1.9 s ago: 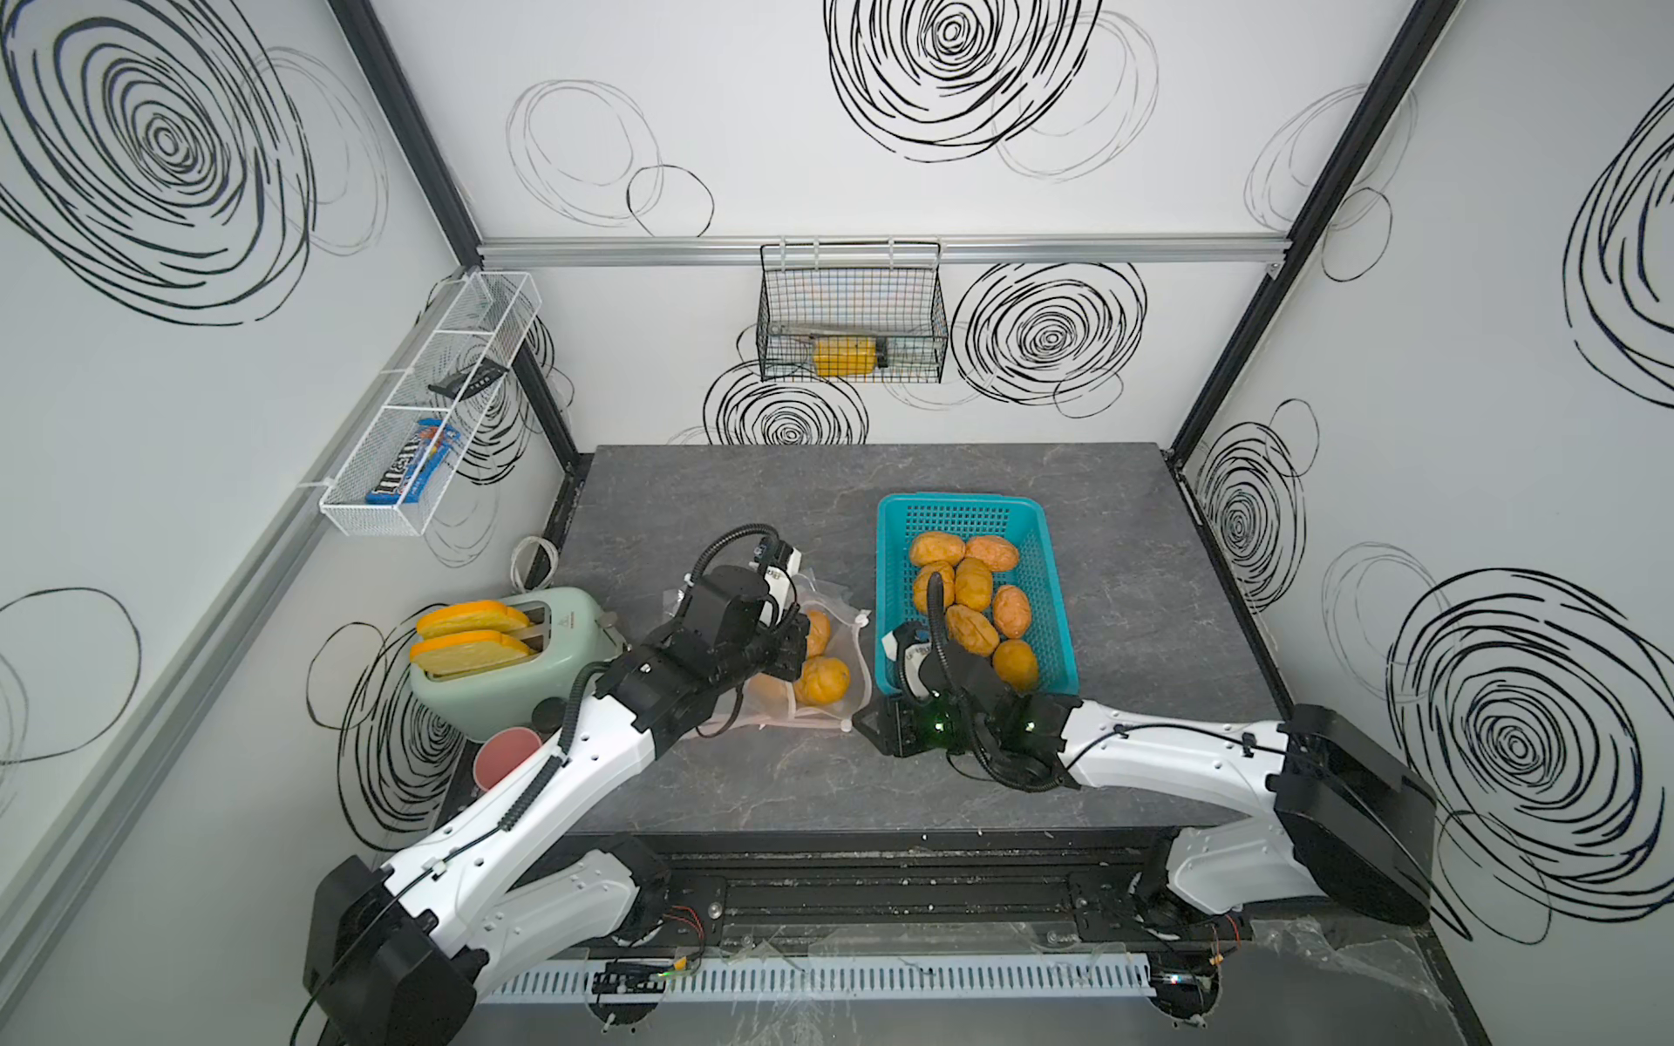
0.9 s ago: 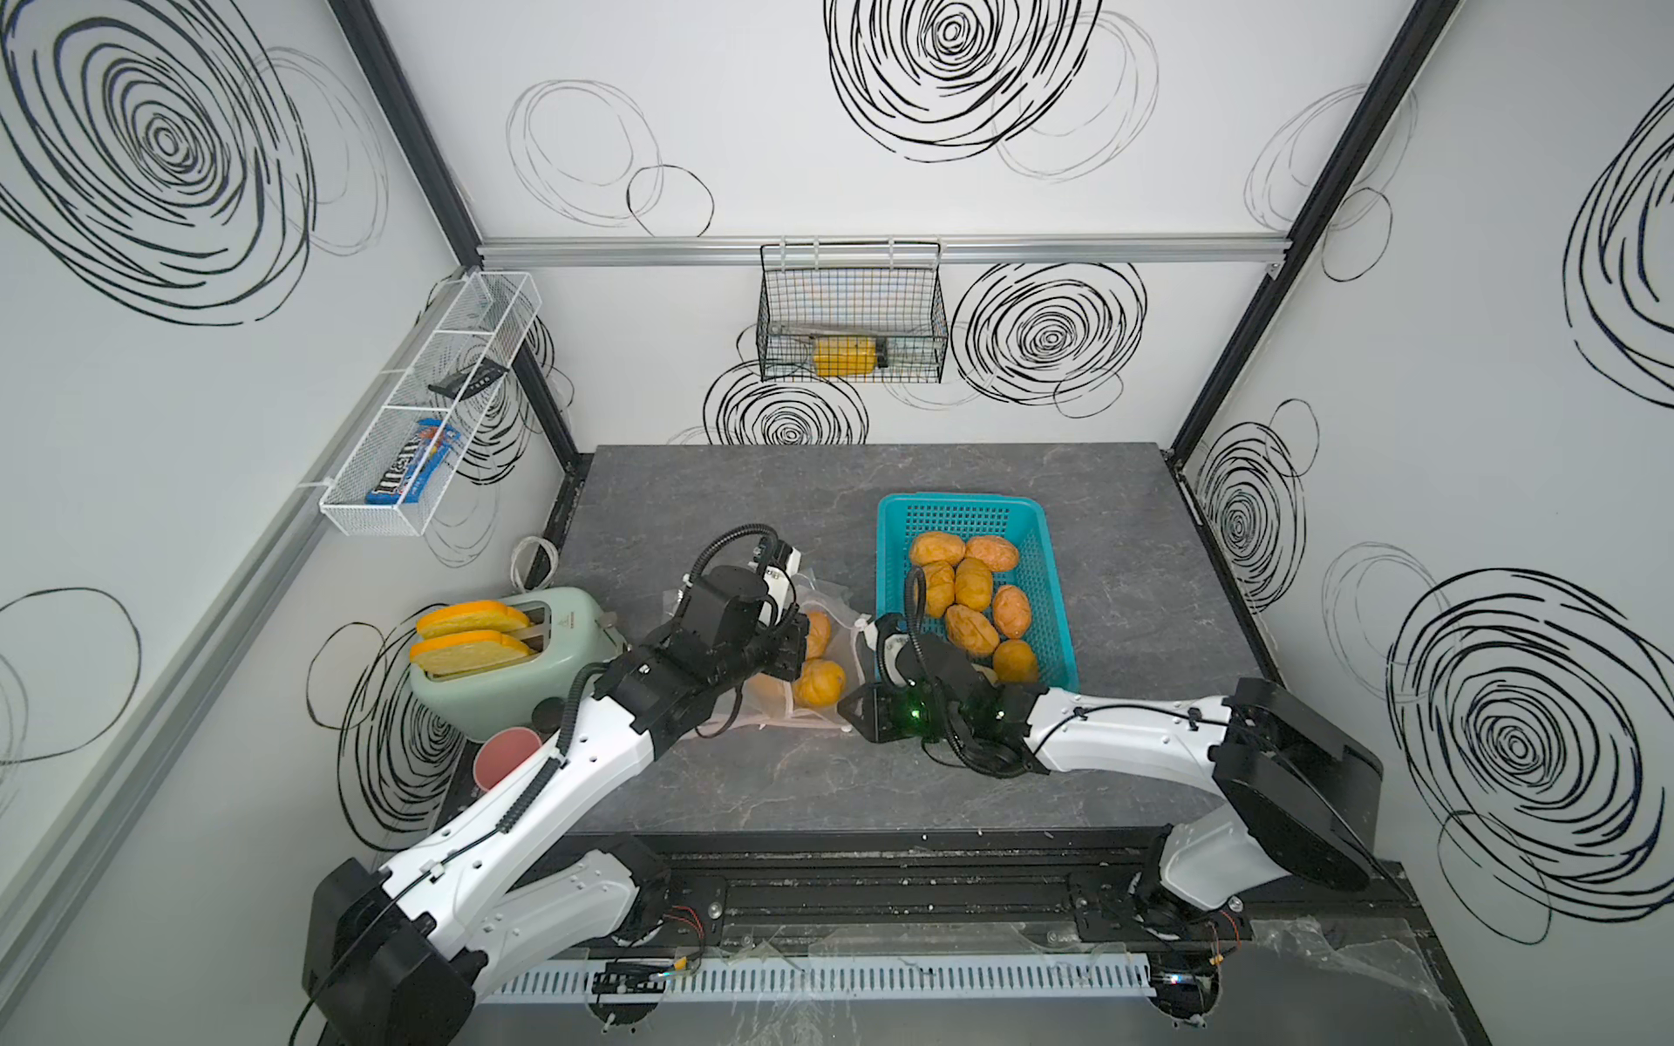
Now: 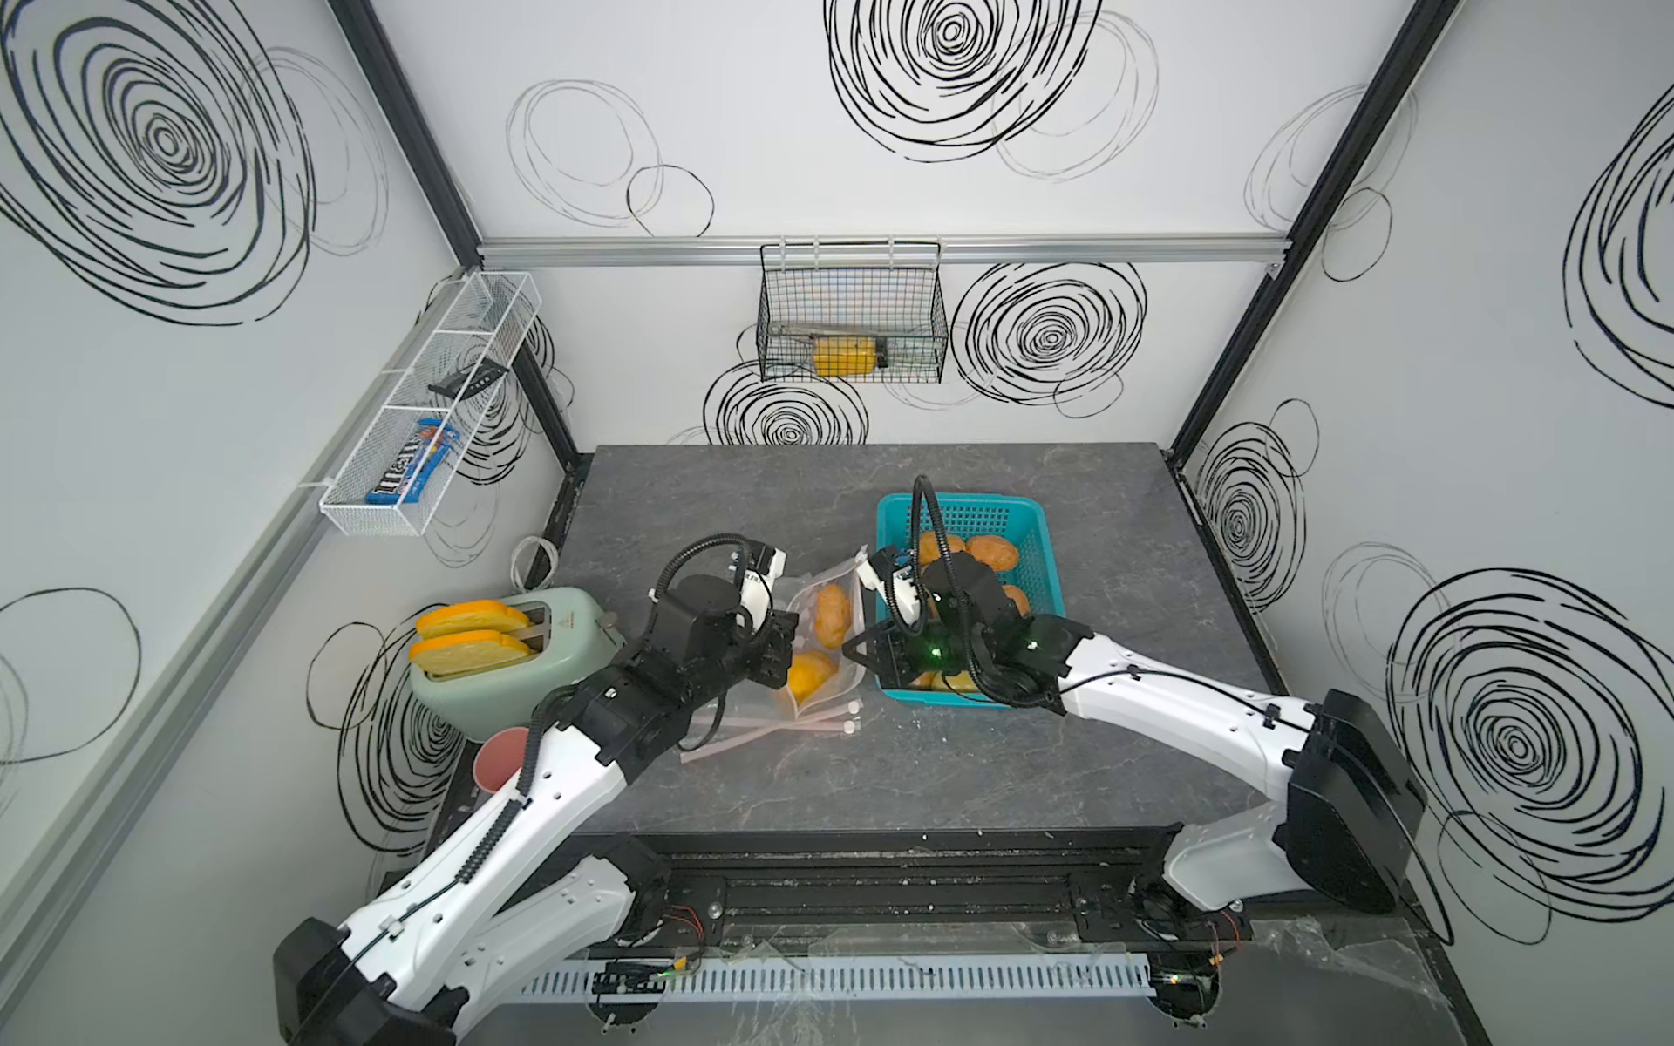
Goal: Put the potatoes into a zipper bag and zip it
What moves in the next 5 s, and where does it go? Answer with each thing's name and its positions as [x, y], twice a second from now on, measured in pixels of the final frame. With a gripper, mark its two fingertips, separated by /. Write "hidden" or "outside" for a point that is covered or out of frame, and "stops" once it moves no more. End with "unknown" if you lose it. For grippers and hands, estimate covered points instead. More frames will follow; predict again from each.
potato: [934, 586] [934, 586] [934, 590] [933, 595] [932, 597] [931, 596] [928, 582] [881, 609] [862, 626] [842, 636] [844, 639]
potato: [829, 615] [816, 628] [811, 633] [812, 633] [813, 635] [814, 635] [817, 634] [829, 648] [827, 650] [833, 667] [838, 667]
left gripper: [790, 646]/[785, 654] [786, 653]/[781, 661] [785, 656]/[779, 664] [786, 656]/[781, 664] [788, 656]/[783, 664] [791, 655]/[786, 662] [797, 645]/[792, 653] [826, 628]/[823, 636] stops
right gripper: [842, 643]/[850, 659] [891, 606]/[908, 635] [915, 574]/[931, 605] [915, 569]/[933, 595] [911, 580]/[935, 601] [907, 589]/[937, 609] [902, 596]/[936, 622] [856, 631]/[888, 662] [838, 645]/[864, 671] [833, 628]/[856, 663] [876, 619]/[901, 655]

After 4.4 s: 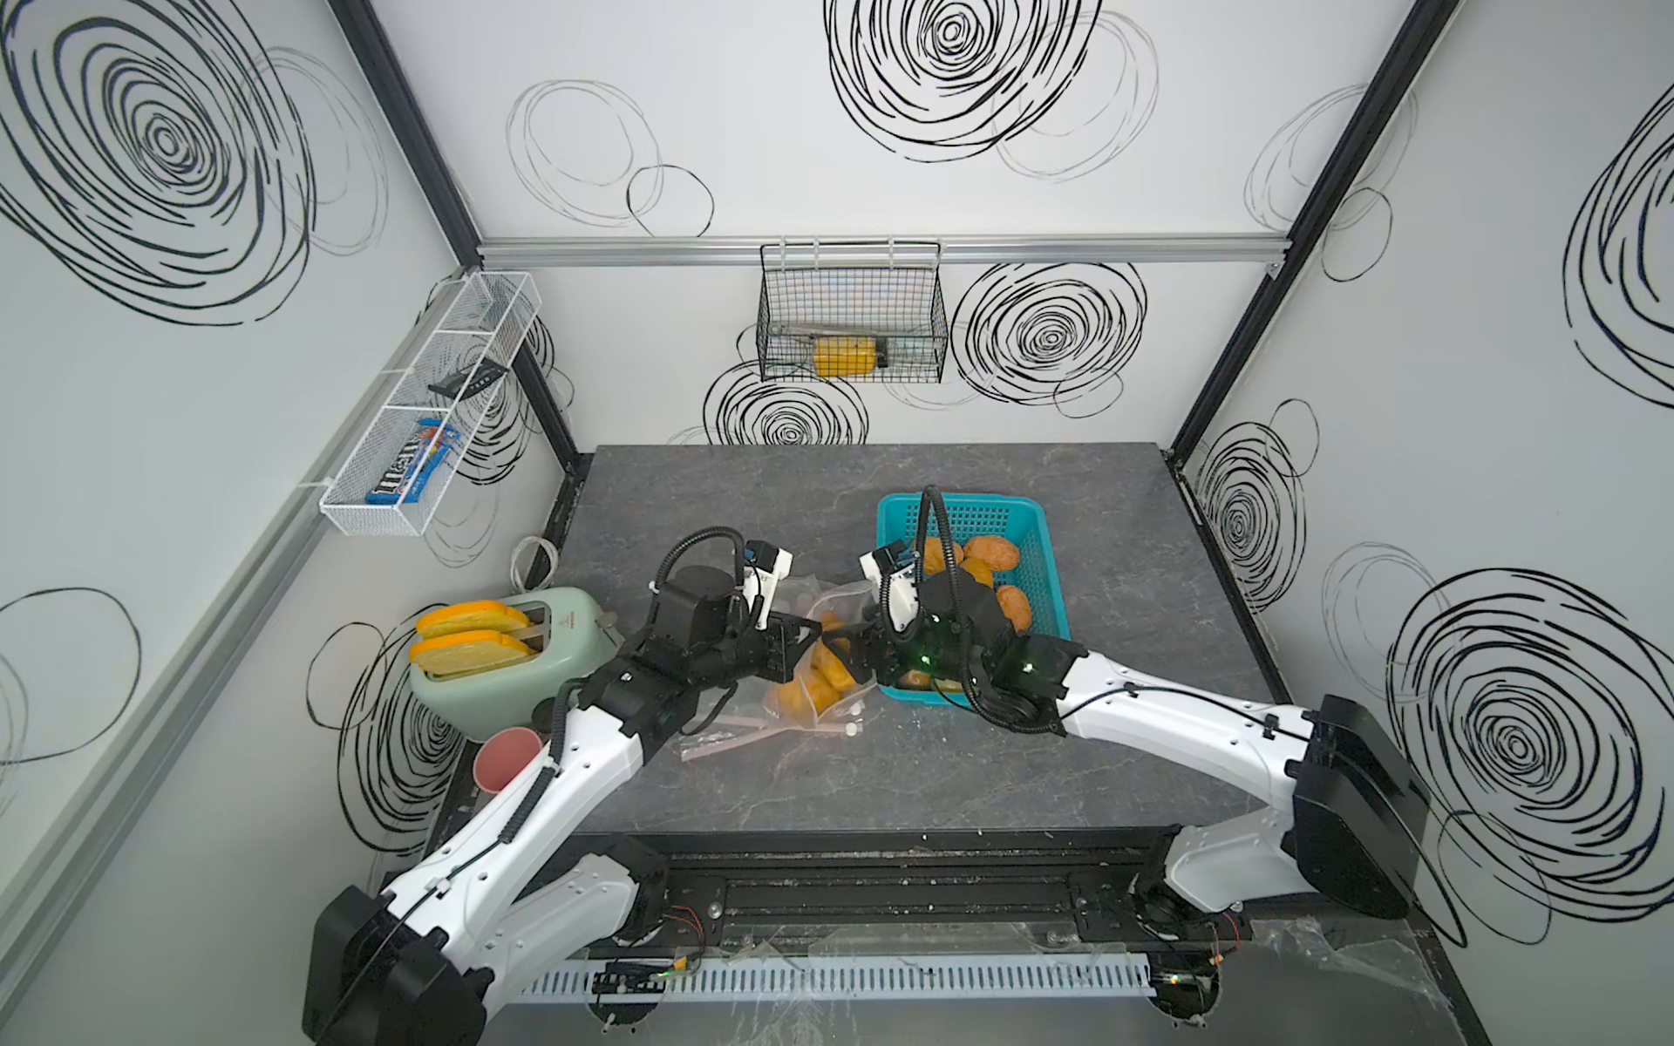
clear zipper bag: [792, 669] [798, 673] [803, 677] [800, 702] [798, 705] [796, 708] [794, 710] [796, 702] [826, 729] [823, 764] [796, 774]
potato: [842, 635] [844, 638] [845, 641] [832, 675] [831, 679] [830, 683] [828, 687] [838, 685] [853, 691] [848, 707] [839, 723]
potato: [811, 693] [827, 690] [842, 688] [821, 722] [819, 723] [819, 726] [817, 729] [811, 714] [828, 745] [811, 789] [774, 798]
potato: [832, 667] [837, 667] [842, 667] [829, 700] [827, 702] [827, 705] [825, 708] [826, 702] [850, 725] [847, 761] [820, 778]
potato: [790, 696] [795, 693] [800, 690] [782, 713] [779, 711] [779, 711] [778, 711] [782, 713] [812, 754] [806, 790] [778, 790]
left gripper: [821, 628]/[819, 635] [815, 630]/[812, 638] [808, 633]/[806, 641] [793, 669]/[790, 677] [790, 673]/[788, 681] [792, 670]/[790, 678] [794, 668]/[791, 676] [790, 653]/[805, 661] [805, 652]/[834, 686] [830, 669]/[857, 717] [839, 682]/[856, 713]
right gripper: [824, 630]/[847, 664] [867, 621]/[892, 656] [910, 612]/[936, 649] [893, 680]/[914, 707] [885, 679]/[898, 703] [870, 682]/[879, 696] [865, 687]/[873, 696] [864, 666]/[871, 674] [856, 651]/[861, 659] [846, 664]/[851, 672] [841, 683]/[846, 690]

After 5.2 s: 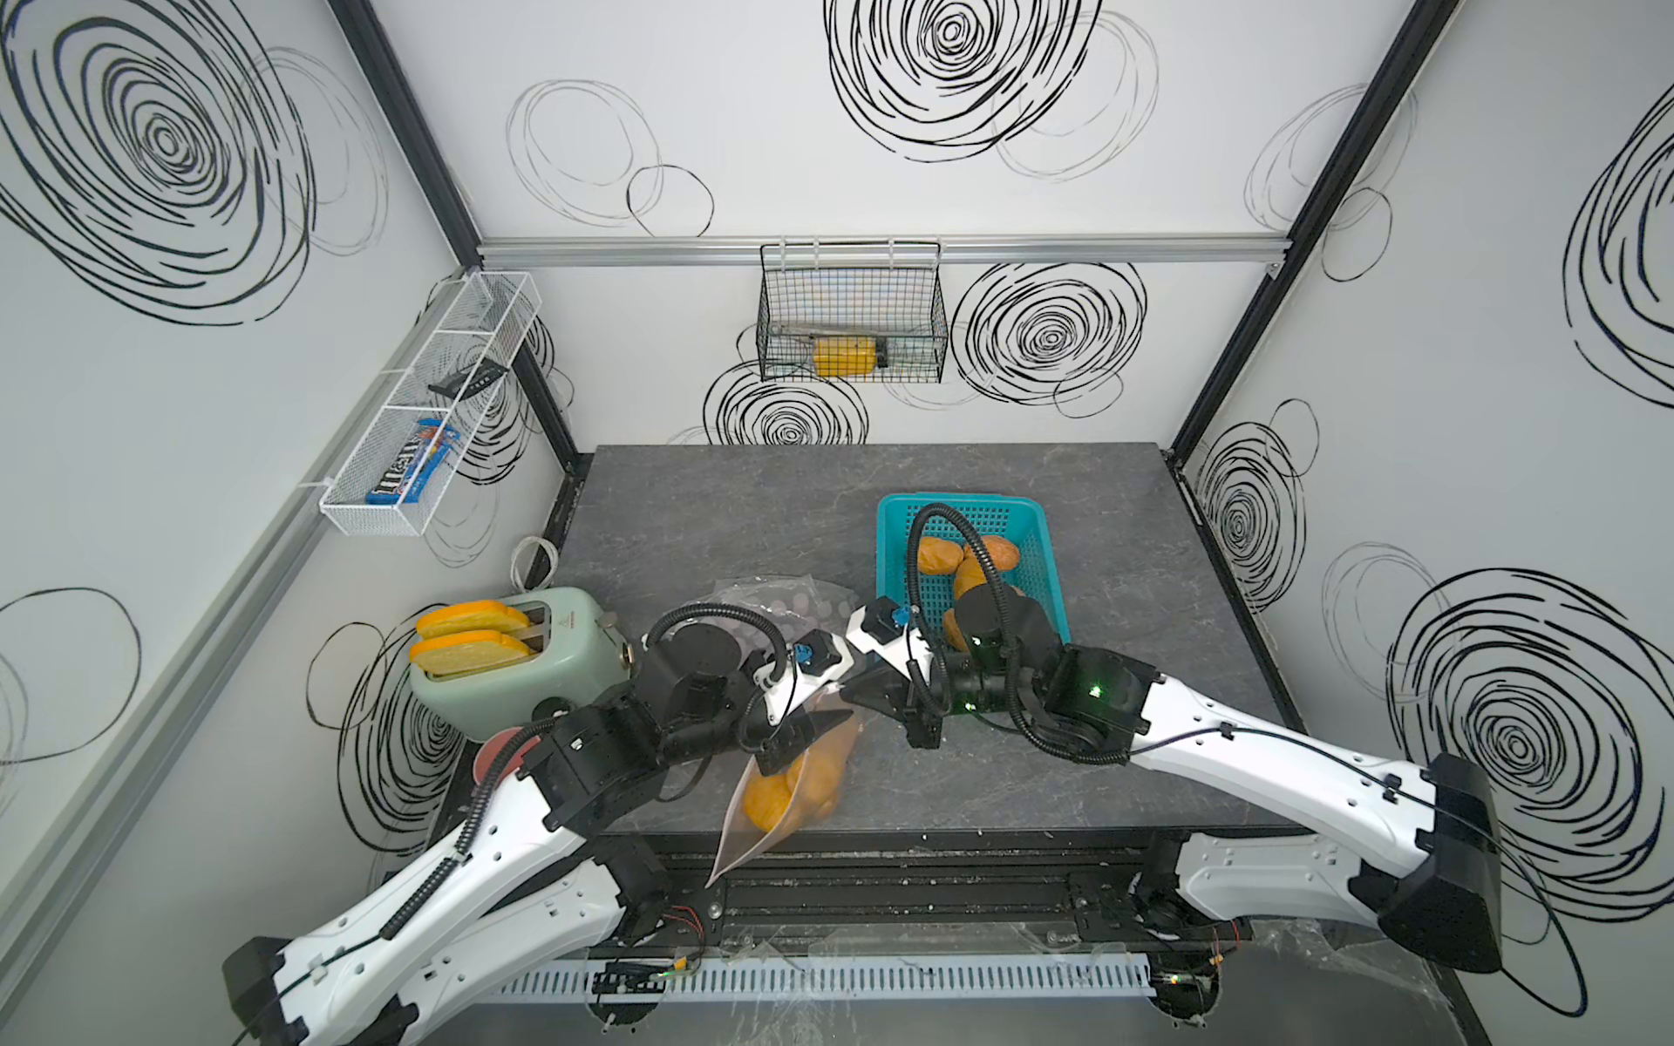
clear zipper bag: [792, 777] [795, 777] [797, 780] [800, 782] [811, 756] [813, 727] [842, 681] stops
potato: [840, 730] [840, 732] [840, 734] [840, 732] [847, 706] [855, 680] [886, 638] stops
potato: [769, 800] [772, 803] [775, 807] [782, 811] [792, 782] [824, 735] [854, 689] stops
potato: [816, 782] [821, 784] [823, 788] [827, 790] [834, 756] [834, 743] [854, 712] stops
potato: [777, 790] [779, 792] [781, 794] [785, 798] [800, 790] [792, 758] [823, 717] stops
left gripper: [840, 685]/[853, 711] [840, 688]/[853, 709] [845, 691]/[853, 703] [847, 693]/[853, 701] [845, 669]/[850, 677] [837, 672]/[842, 680] [822, 683]/[831, 700] [834, 666]/[845, 687] [852, 642]/[864, 666] [862, 630]/[874, 652] [861, 635]/[868, 646]
right gripper: [840, 688]/[845, 696] [845, 688]/[850, 696] [847, 691]/[852, 699] [850, 693]/[855, 701] [850, 664]/[855, 672] [868, 643]/[874, 651] [903, 602]/[909, 610] stops

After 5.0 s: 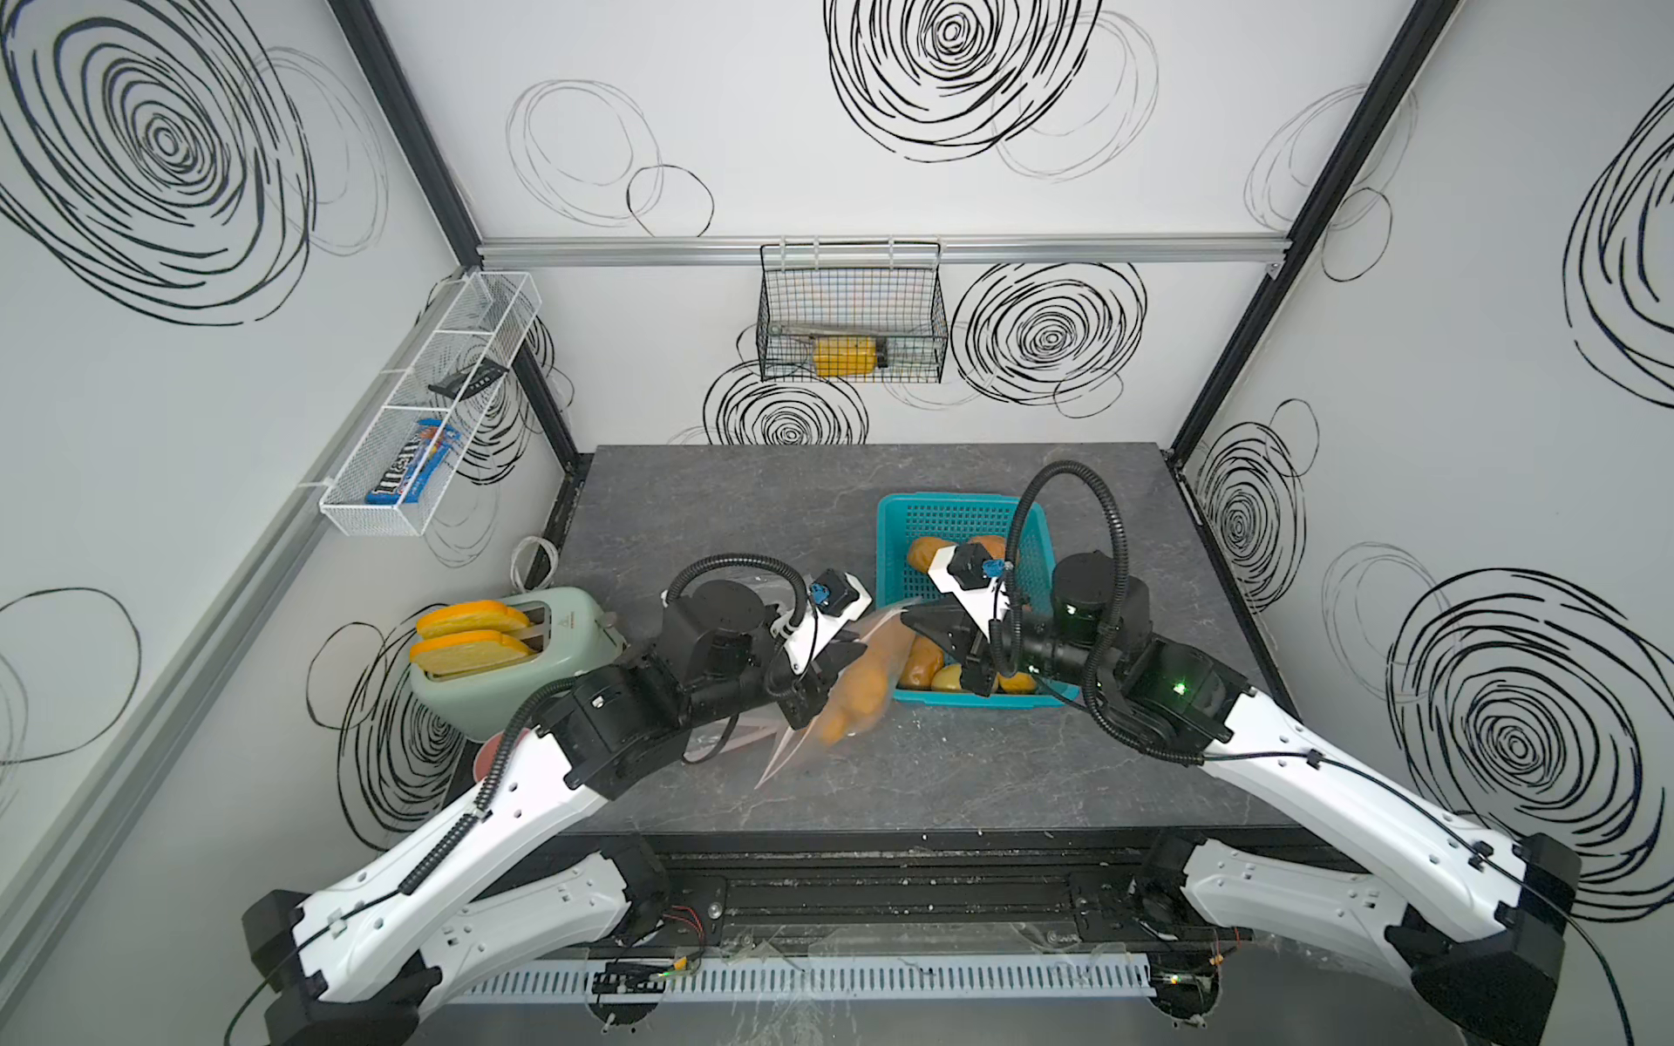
clear zipper bag: [842, 688] [851, 694] [868, 674] [891, 660] [897, 652] [897, 652] [882, 661] [860, 673] [844, 681] [866, 682] [939, 650]
potato: [887, 646] [896, 652] [918, 645] [938, 639] [946, 633] [946, 636] [931, 648] [910, 660] [896, 667] [922, 664] [994, 637]
potato: [858, 693] [860, 692] [874, 675] [896, 663] [904, 654] [905, 654] [891, 662] [872, 672] [860, 677] [881, 676] [946, 645]
potato: [863, 711] [865, 727] [876, 715] [898, 707] [905, 699] [903, 700] [880, 706] [847, 711] [827, 714] [861, 717] [947, 689]
potato: [829, 722] [822, 732] [831, 708] [852, 694] [860, 686] [858, 686] [840, 688] [815, 690] [800, 691] [828, 699] [904, 675]
left gripper: [861, 635]/[868, 646] [841, 653]/[846, 661] [822, 670]/[827, 678] [813, 675]/[818, 683] [810, 677]/[815, 684] [802, 677]/[807, 685] [791, 674]/[797, 682] [781, 670]/[786, 678] [774, 668]/[779, 676] [773, 669]/[785, 684] [768, 670]/[797, 699]
right gripper: [900, 609]/[905, 617] [911, 605]/[917, 613] [931, 584]/[936, 592] [952, 565]/[957, 573] [965, 556]/[970, 564] [966, 560]/[971, 567] [969, 581]/[974, 594] [980, 607]/[985, 630] [970, 624]/[976, 646] [952, 615]/[957, 625] [986, 567]/[991, 576]

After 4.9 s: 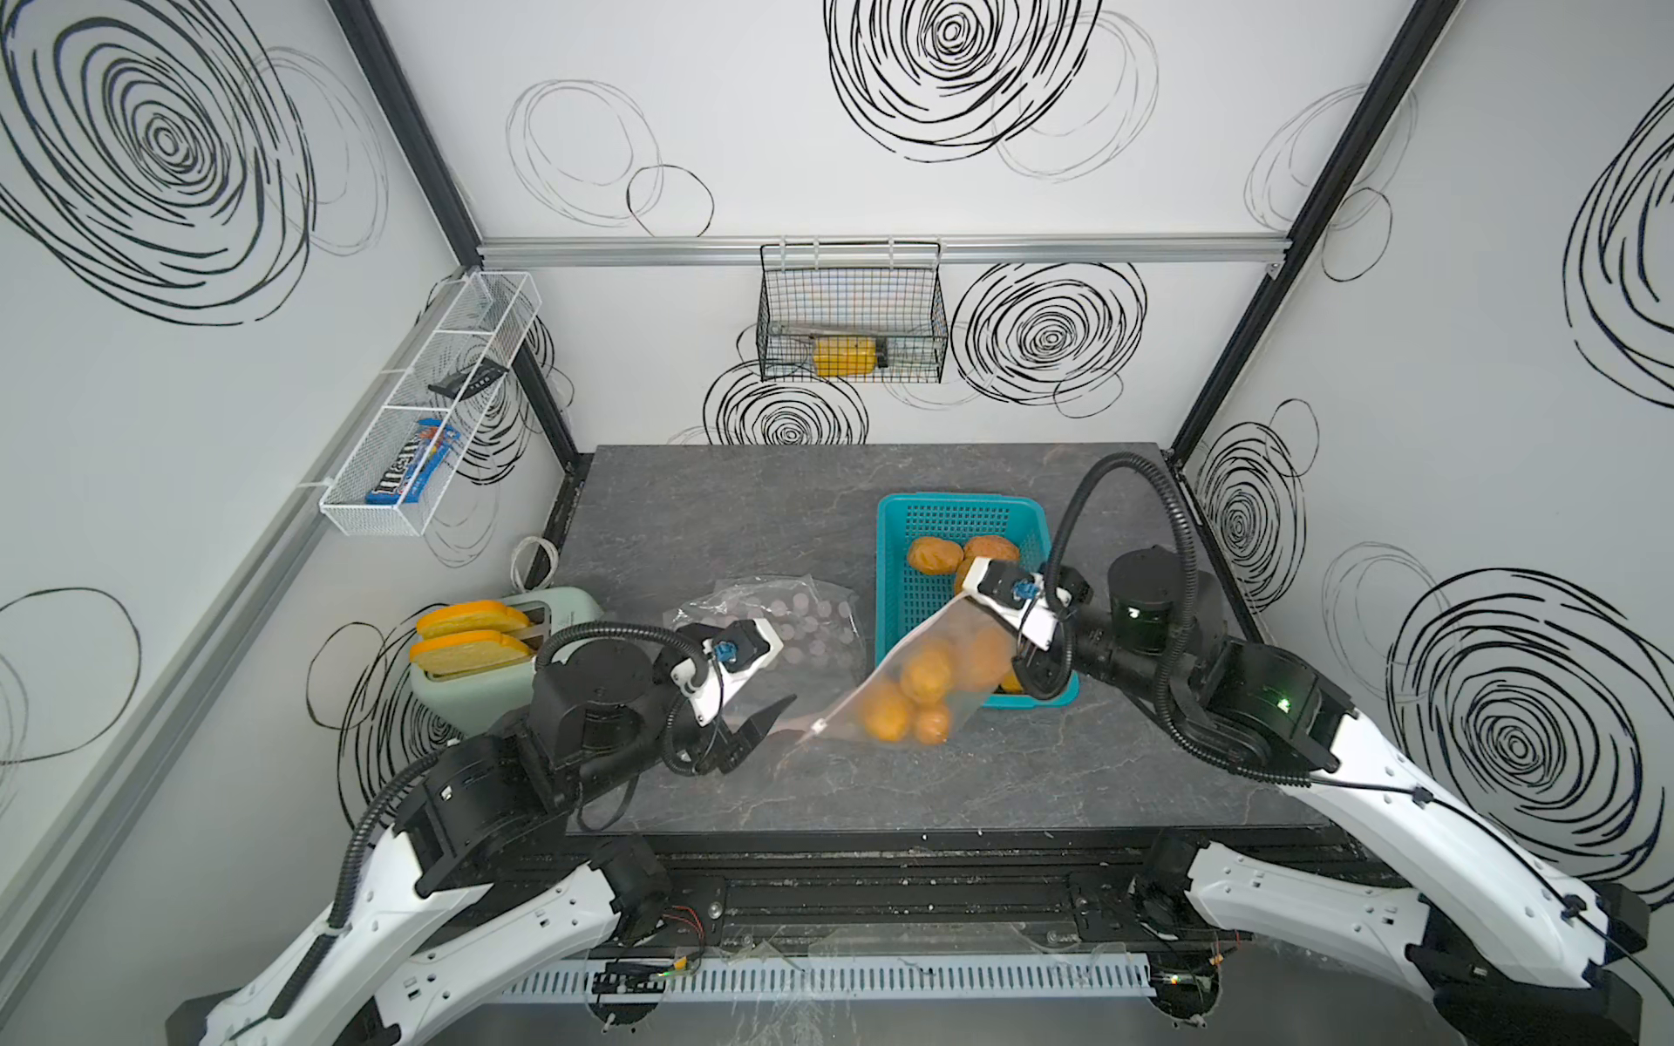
clear zipper bag: [918, 680] [1023, 528] [1087, 464] [1092, 531] [1088, 545] [1081, 545] [1074, 546] stops
potato: [976, 659] [1065, 548] [1119, 481] hidden hidden hidden hidden hidden [1096, 612] stops
potato: [926, 675] [1027, 528] [1088, 439] hidden hidden hidden [1083, 565] stops
potato: [931, 722] [1008, 558] [1054, 460] hidden hidden hidden [1070, 552] stops
potato: [884, 711] [984, 532] [1044, 424] hidden hidden hidden [1075, 539] stops
left gripper: [769, 667]/[795, 698] [764, 685]/[805, 700] [765, 697]/[815, 703] [775, 700]/[825, 710] [773, 697]/[822, 704] [767, 691]/[817, 696] [762, 686]/[812, 687] [778, 694]/[815, 701] [799, 705]/[821, 720] stops
right gripper: [963, 591]/[968, 599] [1080, 473]/[1082, 484] [1129, 439]/[1131, 452] [1073, 531]/[1080, 544] [1059, 554]/[1075, 562] [1054, 560]/[1082, 562] [1050, 566]/[1089, 562] [1043, 598]/[1085, 588] [1036, 636]/[1078, 620] stops

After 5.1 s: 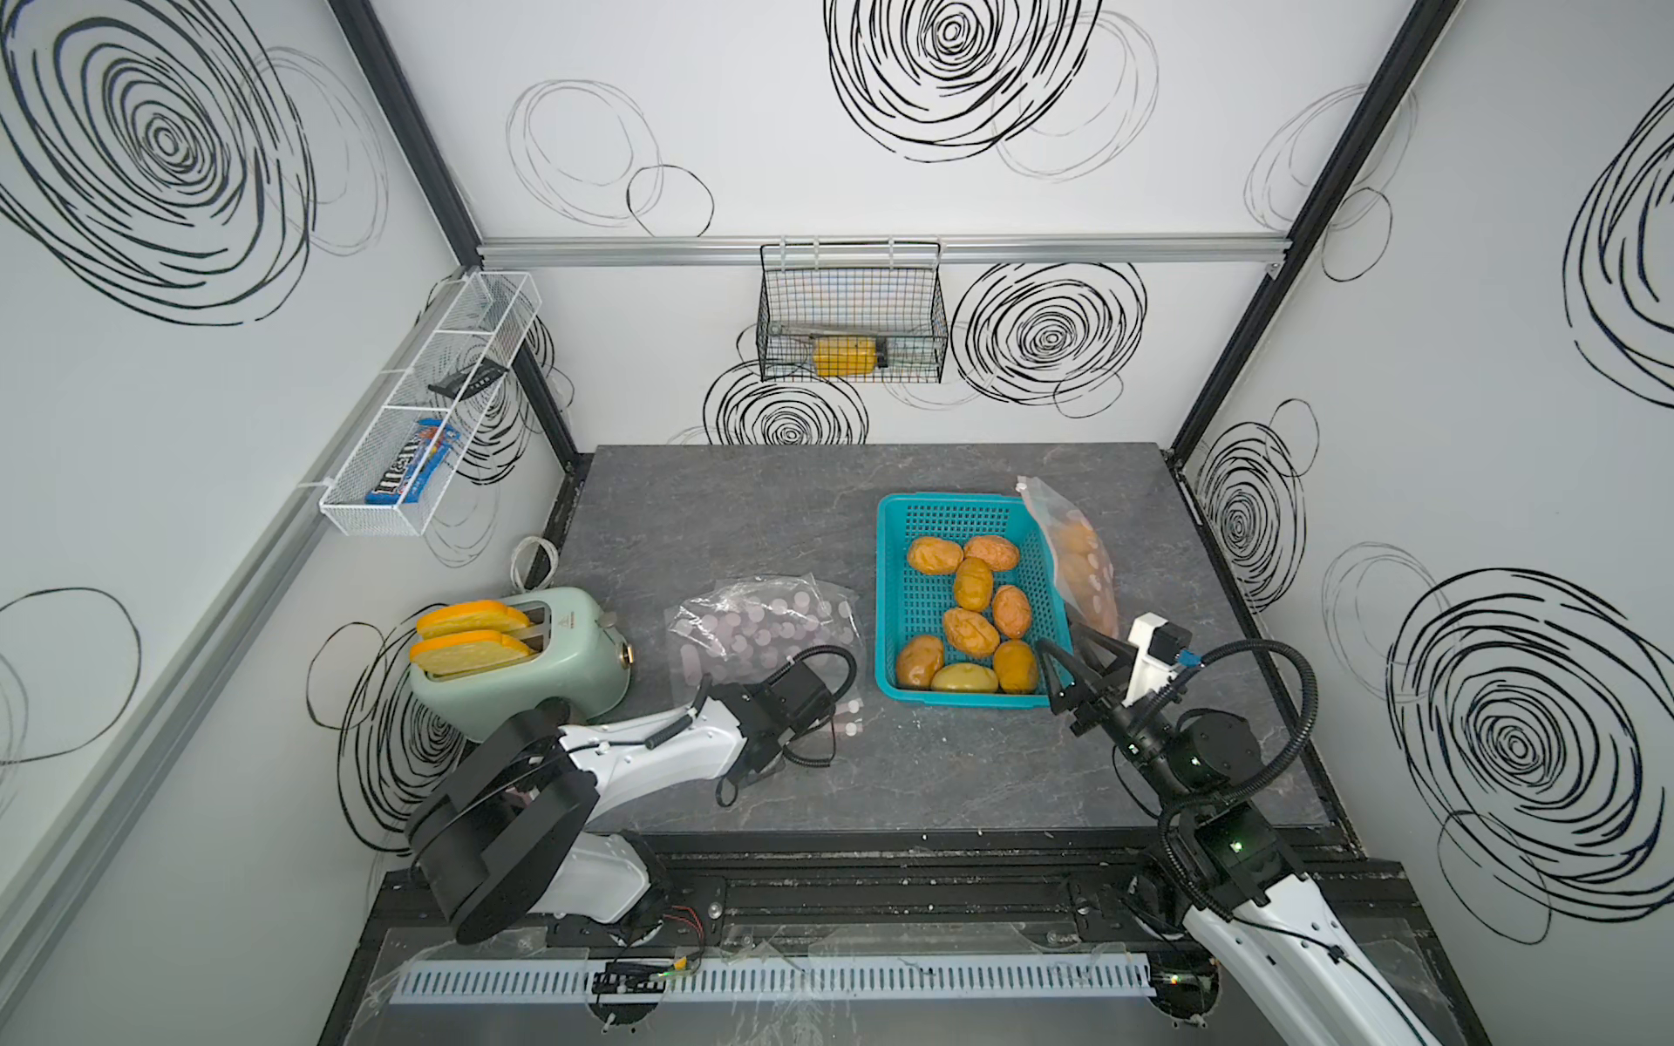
dotted clear zipper bag: [766, 649] [764, 643] [764, 633] [764, 628] [764, 622] [764, 611] [806, 552] [816, 554] [821, 557] [816, 570] [803, 588]
left gripper: [811, 701]/[827, 714] [811, 698]/[821, 706] [813, 688]/[821, 696] [811, 680]/[819, 688] [816, 676]/[824, 681] [817, 656]/[825, 662] [798, 617]/[800, 625] stops
right gripper: [1036, 641]/[1075, 622] [1028, 643]/[1070, 625] [1025, 643]/[1067, 628] [1025, 643]/[1067, 628] [1025, 643]/[1067, 628] [1023, 644]/[1064, 628] [989, 651]/[1023, 630] [829, 612]/[861, 599] [803, 599]/[821, 591] [803, 612]/[813, 607] [807, 618]/[813, 613]

